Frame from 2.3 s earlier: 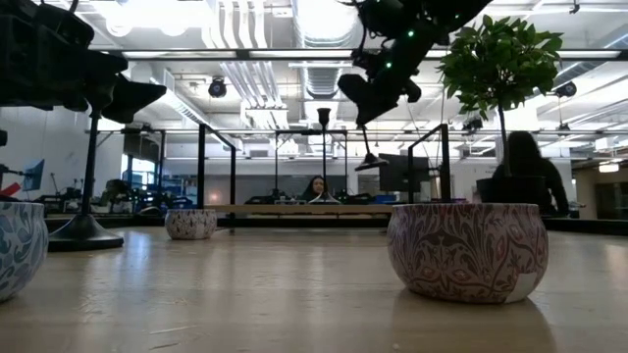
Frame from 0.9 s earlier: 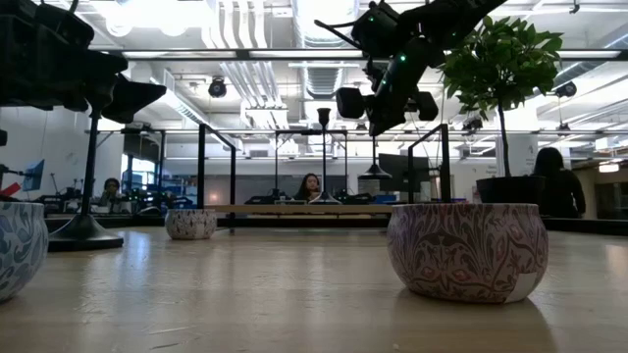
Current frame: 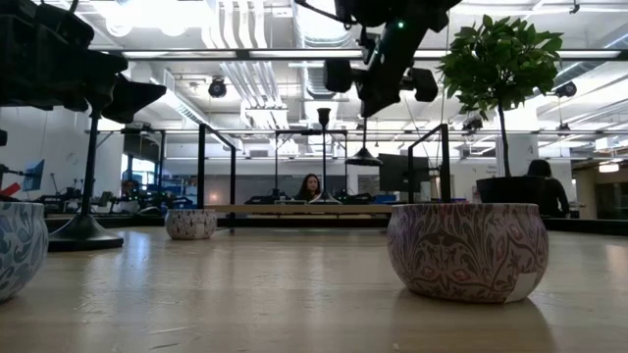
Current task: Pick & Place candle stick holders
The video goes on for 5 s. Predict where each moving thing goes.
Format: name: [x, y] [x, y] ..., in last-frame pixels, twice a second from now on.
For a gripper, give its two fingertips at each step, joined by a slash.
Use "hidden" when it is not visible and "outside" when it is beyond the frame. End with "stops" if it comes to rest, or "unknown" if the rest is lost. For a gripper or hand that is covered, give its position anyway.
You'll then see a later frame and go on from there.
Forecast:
black candlestick holder: [365, 119] [354, 129] [342, 140] [354, 143] [363, 148] [371, 138] [372, 132] stops
robot's right gripper: [364, 116]/[364, 116] [355, 110]/[355, 110] [342, 133]/[342, 133] [352, 140]/[352, 140] [362, 149]/[362, 149] [363, 128]/[363, 128] [370, 119]/[370, 119] [367, 130]/[367, 130] [358, 142]/[358, 142] [365, 136]/[365, 136] [367, 131]/[367, 131]

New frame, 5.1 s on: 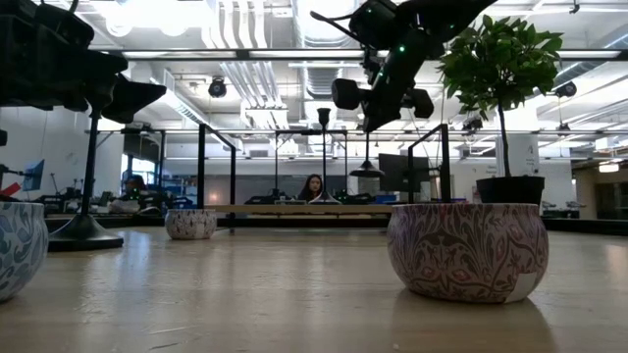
black candlestick holder: [368, 133] [364, 139] [364, 142] [368, 143] [371, 145] [367, 145] [357, 146] [339, 142] [341, 143] [348, 145] [354, 150]
robot's right gripper: [366, 131]/[366, 131] [360, 136]/[361, 136] [363, 144]/[363, 144] [360, 139]/[360, 139] [370, 143]/[370, 143] [366, 143]/[366, 143] [354, 142]/[354, 142] [337, 137]/[337, 137] [332, 139]/[332, 139] [345, 141]/[346, 141] [355, 147]/[355, 147]

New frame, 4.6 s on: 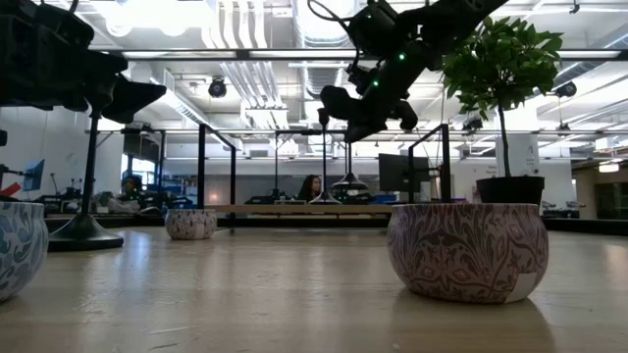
black candlestick holder: [349, 145] [356, 151] [359, 159] stops
robot's right gripper: [347, 142]/[347, 142] [356, 148]/[356, 148] [356, 157]/[356, 157] [357, 160]/[357, 160] [356, 160]/[357, 160] [355, 160]/[359, 161] [350, 160]/[364, 161] [346, 154]/[363, 155] [357, 150]/[374, 151] [368, 104]/[382, 110] outside

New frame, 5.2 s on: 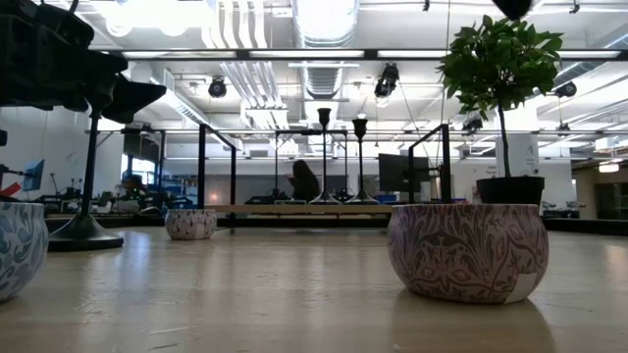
robot's left gripper: [161, 94]/[123, 73] [161, 94]/[123, 73] [161, 94]/[124, 73] [161, 94]/[123, 73] [161, 94]/[123, 73] [161, 94]/[123, 73] [161, 94]/[124, 73] [161, 94]/[123, 73] [161, 94]/[123, 73] [161, 94]/[123, 73] [159, 70]/[121, 44]
robot's right gripper: outside [517, 1]/[517, 1] [518, 43]/[518, 43] [502, 93]/[502, 93] [497, 125]/[497, 125] [485, 98]/[485, 98] [484, 105]/[484, 105] [482, 114]/[482, 114] stops

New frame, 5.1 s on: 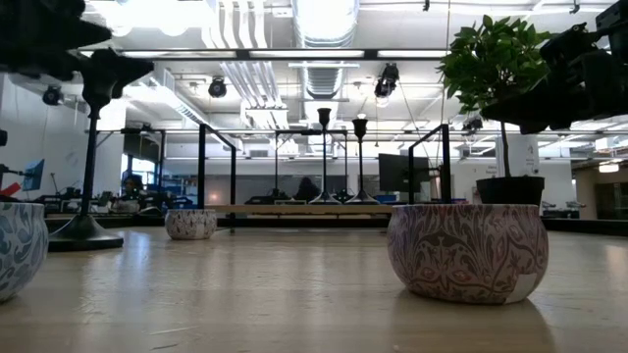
robot's left gripper: [152, 67]/[112, 40] [128, 30]/outside [116, 25]/outside [95, 61]/[63, 5] [60, 130]/[19, 89] [107, 147]/[86, 112] [98, 163]/[66, 129] [103, 170]/[65, 138] [111, 162]/[73, 129] [103, 156]/[85, 140] [103, 149]/[102, 147]

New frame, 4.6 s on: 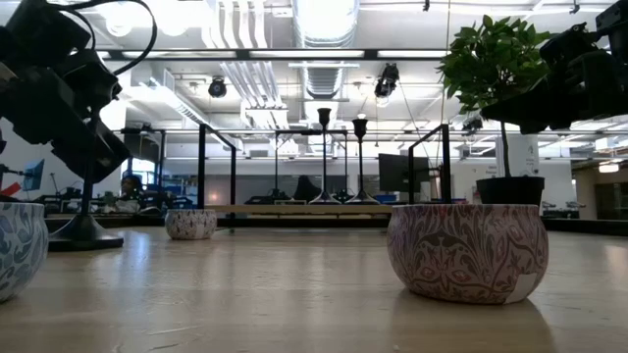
black candlestick holder: [90, 161] [87, 168] [144, 101] [211, 46] [271, 47] [282, 59] [293, 71] [292, 110] [291, 128] [292, 138] [292, 148]
robot's left gripper: [100, 154]/[88, 143] [103, 148]/[103, 148] [156, 70]/[156, 70] [217, 21]/[217, 21] [274, 25]/[274, 25] [304, 25]/[304, 25] [298, 59]/[298, 59] [298, 99]/[298, 99] [295, 116]/[295, 116] [301, 127]/[301, 127] [297, 139]/[297, 139]

